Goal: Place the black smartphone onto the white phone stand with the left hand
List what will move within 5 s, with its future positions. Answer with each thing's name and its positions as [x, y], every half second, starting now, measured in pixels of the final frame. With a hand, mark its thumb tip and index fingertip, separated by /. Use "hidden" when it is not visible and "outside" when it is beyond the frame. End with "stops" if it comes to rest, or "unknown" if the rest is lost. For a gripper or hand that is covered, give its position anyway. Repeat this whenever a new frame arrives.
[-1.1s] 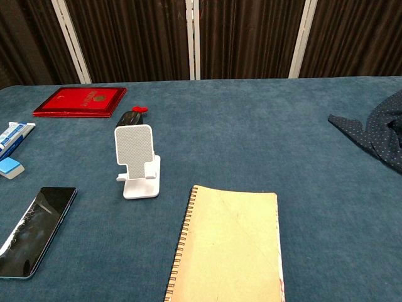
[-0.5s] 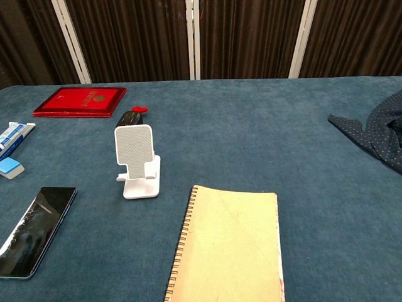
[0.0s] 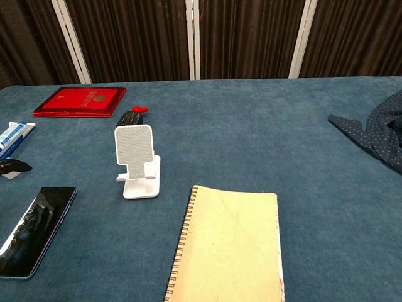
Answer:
black smartphone: [35, 231] [36, 231] [50, 225] [71, 219] [75, 219] [75, 219] [75, 219] [75, 219] [63, 212] [66, 165] [101, 125]
left robot hand: [0, 242]/[32, 168] [1, 258]/[39, 179] [16, 255]/[67, 177] [55, 249]/[102, 173] [40, 230]/[99, 158] [45, 233]/[103, 193] [44, 235]/[99, 200] [50, 238]/[99, 207] [45, 231]/[86, 200] [50, 183]/[90, 152] [80, 136]/[124, 118]

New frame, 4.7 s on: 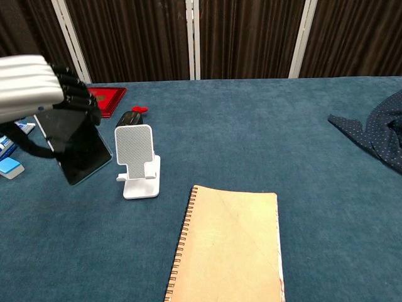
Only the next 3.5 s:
black smartphone: [72, 138] [119, 116] [131, 128] [136, 126] [134, 131] stops
left robot hand: [57, 154]/[96, 125] [96, 124]/[142, 113] [111, 137]/[155, 134] [115, 134]/[159, 131] [114, 138]/[158, 138] [111, 134]/[179, 135] [104, 105]/[178, 64] outside

